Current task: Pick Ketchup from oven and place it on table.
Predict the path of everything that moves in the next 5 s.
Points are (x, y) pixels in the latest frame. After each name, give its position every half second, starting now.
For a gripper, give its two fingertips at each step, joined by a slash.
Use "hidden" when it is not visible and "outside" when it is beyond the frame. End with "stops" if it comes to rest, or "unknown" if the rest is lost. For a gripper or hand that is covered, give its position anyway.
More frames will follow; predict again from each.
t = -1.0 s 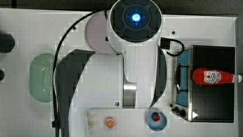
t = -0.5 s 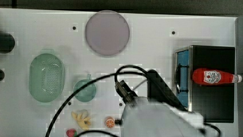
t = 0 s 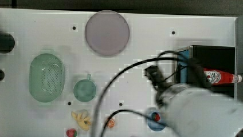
red ketchup bottle: (215, 77) (215, 77) (215, 77) (215, 77) (214, 75) (207, 65) hidden (135, 51) (143, 74) (134, 71) (135, 73)
robot gripper: (178, 72)/(186, 93) (205, 66)/(207, 86) (207, 67)/(209, 86) (210, 68)/(211, 85) (211, 68)/(212, 83) (204, 57)/(209, 72) (146, 35)/(156, 48) (131, 46)/(139, 56) (139, 69)/(146, 78) (128, 65)/(137, 75) (123, 57)/(135, 71)

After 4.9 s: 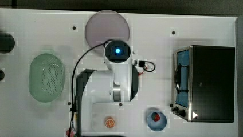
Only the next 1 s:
robot gripper: (122, 59)/(133, 73) (125, 49)/(138, 66) (129, 39)/(144, 58)

